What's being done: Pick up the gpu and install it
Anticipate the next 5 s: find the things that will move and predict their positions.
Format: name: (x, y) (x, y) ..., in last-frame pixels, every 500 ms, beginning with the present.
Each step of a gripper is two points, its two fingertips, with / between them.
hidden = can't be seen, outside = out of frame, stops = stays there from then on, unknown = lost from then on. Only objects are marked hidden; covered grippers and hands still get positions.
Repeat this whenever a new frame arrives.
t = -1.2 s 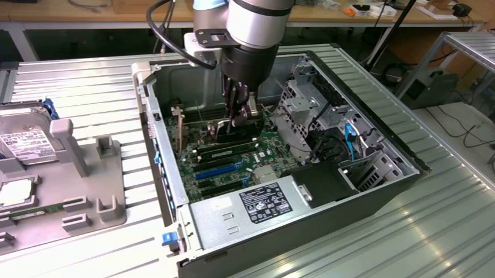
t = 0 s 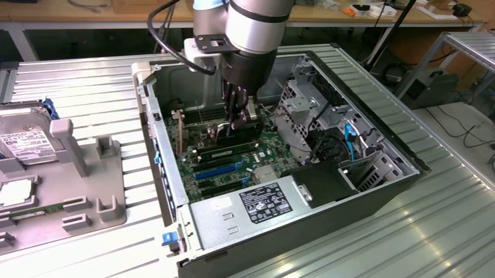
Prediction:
graphics card: (222, 134) (222, 136) (222, 138) (223, 139) (222, 142) (221, 147) (220, 151) (218, 155) (217, 158) stops
robot gripper: (229, 134)/(230, 129) (229, 136)/(231, 131) (229, 138)/(231, 132) (230, 139)/(231, 134) (229, 143)/(230, 137) (227, 147)/(228, 142) (225, 152)/(227, 147) (223, 157)/(225, 151) (222, 161)/(223, 155) stops

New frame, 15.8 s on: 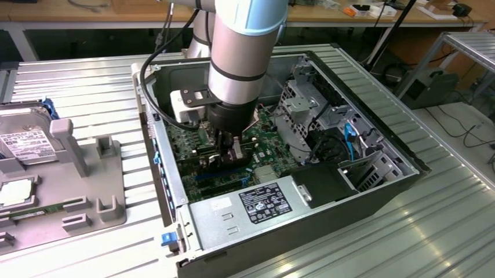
robot gripper: (219, 164)/(220, 159) (219, 164)/(220, 159) (219, 165)/(220, 159) (219, 165)/(220, 160) (219, 167)/(220, 161) (218, 169)/(221, 162) (217, 171)/(221, 162) (218, 163)/(222, 153) (218, 157)/(222, 148) stops

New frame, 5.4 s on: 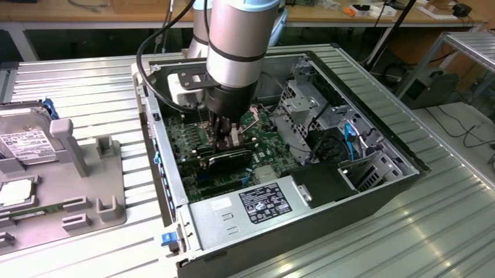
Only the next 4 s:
robot gripper: (215, 153)/(220, 144) (215, 153)/(220, 144) (207, 154)/(212, 146) (199, 153)/(204, 144) (193, 153)/(199, 144) (187, 151)/(192, 143) (177, 151)/(183, 142) (174, 152)/(180, 144) (172, 154)/(177, 145)

